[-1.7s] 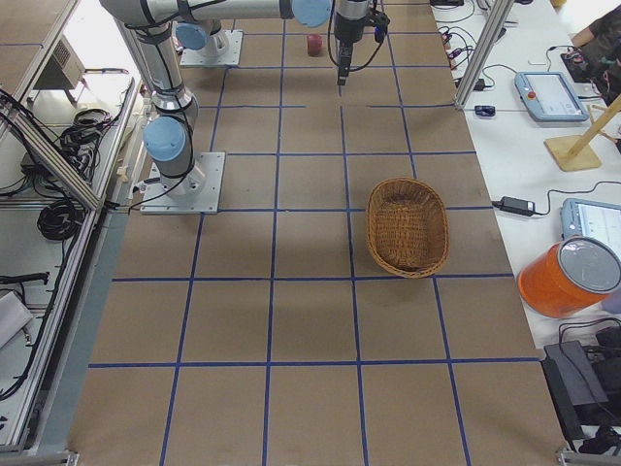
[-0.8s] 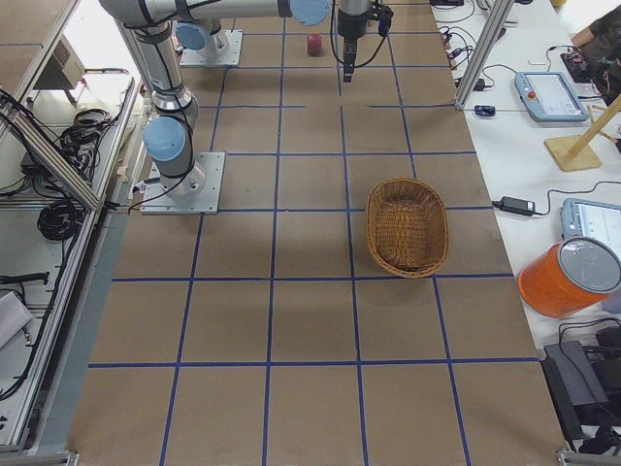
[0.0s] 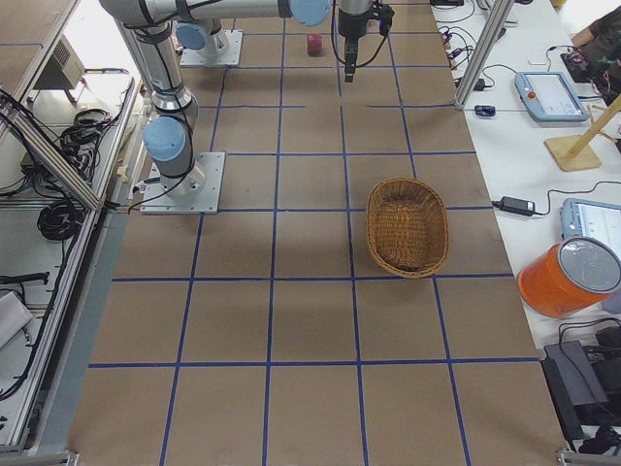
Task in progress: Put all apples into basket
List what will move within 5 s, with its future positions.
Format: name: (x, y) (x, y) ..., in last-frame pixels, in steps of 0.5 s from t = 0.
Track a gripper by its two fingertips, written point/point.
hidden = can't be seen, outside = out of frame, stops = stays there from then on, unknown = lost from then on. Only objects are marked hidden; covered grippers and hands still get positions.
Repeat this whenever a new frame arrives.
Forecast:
red apple: (314, 45) (314, 45) (314, 45) (314, 45) (324, 59) (333, 74) (343, 89) (346, 99) stops
robot's left gripper: outside outside/(319, 4) (316, 14)/(316, 26) (313, 33)/(312, 44) (313, 40)/(312, 50) (330, 45)/(331, 54) (340, 84)/(342, 90) (342, 96)/(344, 103) (351, 66)/(355, 76) (341, 18)/(342, 30) outside/(326, 7)
robot's right gripper: (350, 62)/(349, 81) (347, 60)/(346, 79) (344, 59)/(343, 78) (343, 60)/(342, 79) (343, 61)/(342, 80) (343, 61)/(342, 80) (344, 60)/(343, 79) (344, 61)/(343, 79) (342, 66)/(341, 84) (344, 77)/(345, 95) (347, 79)/(351, 95)

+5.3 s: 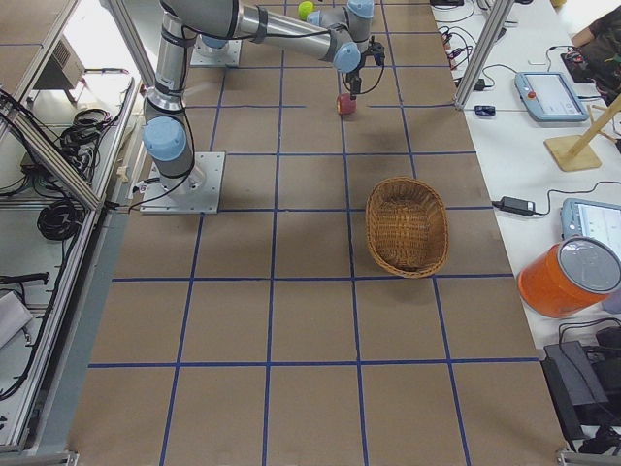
red apple: (346, 104) (346, 104) (346, 104) (357, 102) (376, 119) (391, 170) (404, 216) (408, 235) (410, 245) stops
green apple: (306, 11) (305, 11) (304, 11) (303, 12) (302, 13) (301, 13) (303, 15) (316, 22) (326, 39) (330, 56) hidden
robot's left gripper: outside/(321, 3) outside/(316, 8) (313, 5)/(308, 14) (311, 10)/(306, 20) (309, 12)/(305, 21) (302, 15)/(298, 23) (303, 16)/(299, 24) (317, 19)/(314, 27) (323, 41)/(324, 47) (328, 69)/(334, 74) (333, 90)/(342, 94)
robot's right gripper: (349, 83)/(353, 99) (347, 93)/(351, 109) (346, 97)/(350, 113) (353, 94)/(357, 107) (385, 109)/(386, 124) (401, 174)/(403, 192) (407, 225)/(409, 243) (411, 235)/(413, 254) (411, 226)/(415, 249) (409, 184)/(413, 207) (402, 147)/(404, 170)

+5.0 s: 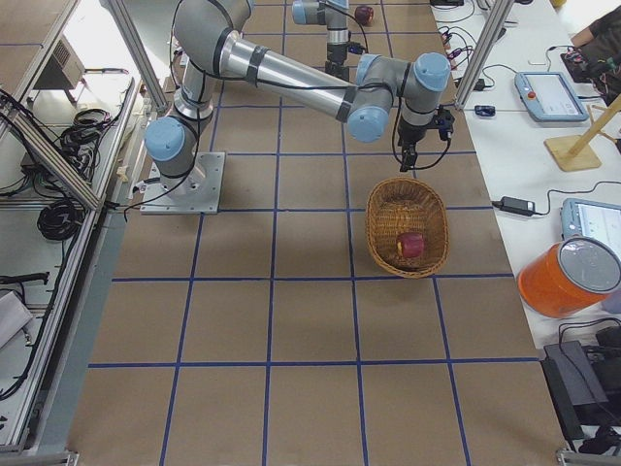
robot's left gripper: (333, 90)/(342, 94) (335, 93)/(346, 98) (348, 74)/(361, 77) (353, 45)/(363, 49) (352, 19)/(356, 26) (359, 2)/(354, 10) outside/(353, 6) (364, 6)/(354, 13) (365, 14)/(355, 21) (364, 15)/(357, 20) (352, 23)/(348, 28)
robot's right gripper: (401, 146)/(403, 170) (394, 123)/(398, 146) (386, 106)/(391, 127) (367, 86)/(374, 104) (343, 73)/(351, 89) (336, 76)/(345, 92) (333, 84)/(342, 99) (336, 86)/(345, 100) (338, 82)/(346, 97) (337, 90)/(345, 104) (346, 92)/(352, 104)

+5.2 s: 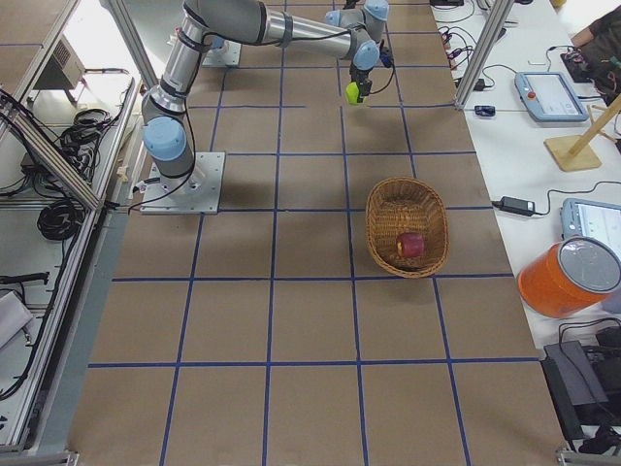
green apple: (355, 92) (371, 133) (386, 174) (397, 201) (403, 216) (406, 223) stops
robot's left gripper: (347, 27)/(343, 33) (346, 52)/(344, 61) (341, 87)/(341, 95) (338, 87)/(340, 97) (335, 50)/(338, 60) (319, 6)/(320, 15) outside outside outside stops
robot's right gripper: (352, 90)/(358, 102) (388, 119)/(389, 135) (396, 176)/(398, 195) (402, 202)/(405, 222) (404, 205)/(408, 226) (404, 179)/(409, 201) (382, 105)/(389, 124) (353, 78)/(362, 95) (340, 76)/(347, 93) (336, 82)/(343, 98) (335, 87)/(342, 104)

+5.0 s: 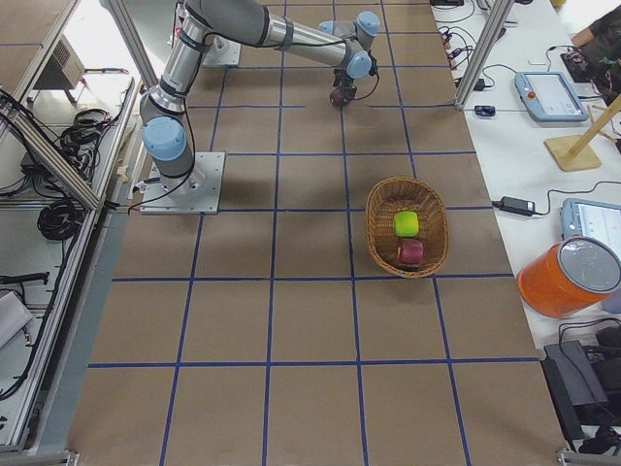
dark red apple: (340, 97) (347, 94) (366, 120) (387, 149) (404, 174) (415, 193) (424, 208) (421, 204) stops
robot's right gripper: (335, 88)/(342, 104) (341, 89)/(347, 102) (371, 91)/(375, 104) (397, 133)/(398, 149) (403, 176)/(405, 194) (405, 182)/(407, 204) (398, 162)/(401, 185) (367, 93)/(367, 114) (337, 63)/(336, 81) (328, 58)/(328, 76) (326, 59)/(324, 78)

